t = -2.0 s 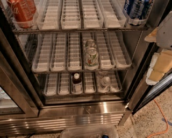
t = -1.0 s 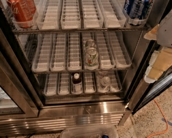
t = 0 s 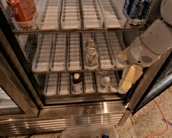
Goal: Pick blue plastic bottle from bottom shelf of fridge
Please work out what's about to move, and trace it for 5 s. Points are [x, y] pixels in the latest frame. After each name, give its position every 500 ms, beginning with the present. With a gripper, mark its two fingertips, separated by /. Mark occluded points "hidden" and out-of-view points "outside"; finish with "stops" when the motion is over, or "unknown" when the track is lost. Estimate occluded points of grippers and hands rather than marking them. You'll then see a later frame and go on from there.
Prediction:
robot gripper: [121, 92]/[118, 56] [114, 106]/[113, 69] [106, 119]/[110, 82] [94, 127]/[102, 93] [87, 129]/[99, 97] [82, 128]/[97, 99] [78, 127]/[95, 101] [68, 122]/[88, 100] [61, 116]/[83, 99] [59, 114]/[82, 98] [58, 113]/[81, 97]

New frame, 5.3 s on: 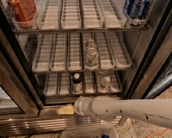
robot gripper: [57, 111]/[81, 97] [60, 111]/[82, 99] [61, 108]/[82, 98] [59, 104]/[82, 93] [58, 101]/[82, 91] [58, 100]/[82, 89] [58, 99]/[83, 88] [59, 96]/[85, 86] [59, 94]/[85, 83] [59, 92]/[85, 82] [61, 90]/[83, 82]

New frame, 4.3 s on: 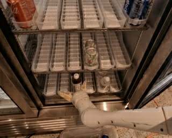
dark drink bottle with white cap: [77, 84] [77, 84] [74, 84] [74, 84] [73, 84] [73, 83] [72, 83] [76, 83] [75, 83] stops
robot gripper: [58, 92]/[85, 81] [60, 91]/[83, 82] [66, 87]/[80, 82] [67, 86]/[80, 82] [67, 86]/[79, 82] [66, 86]/[79, 82] [65, 86]/[78, 82] [57, 89]/[84, 81] [61, 86]/[83, 80] [66, 83]/[81, 80] [68, 83]/[81, 80]

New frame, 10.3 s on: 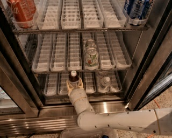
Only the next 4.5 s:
dark drink bottle with white cap: [74, 81] [74, 81] [74, 81] [74, 81] [75, 82] [75, 82] [75, 82] [75, 83] [76, 88] [77, 92]
robot gripper: [67, 80]/[80, 78] [67, 80]/[80, 77] [67, 81]/[80, 78] [67, 81]/[80, 78] [67, 82]/[80, 79] [68, 82]/[80, 79] [68, 83]/[81, 80] [68, 84]/[81, 80] [69, 88]/[82, 85] [69, 92]/[84, 89]

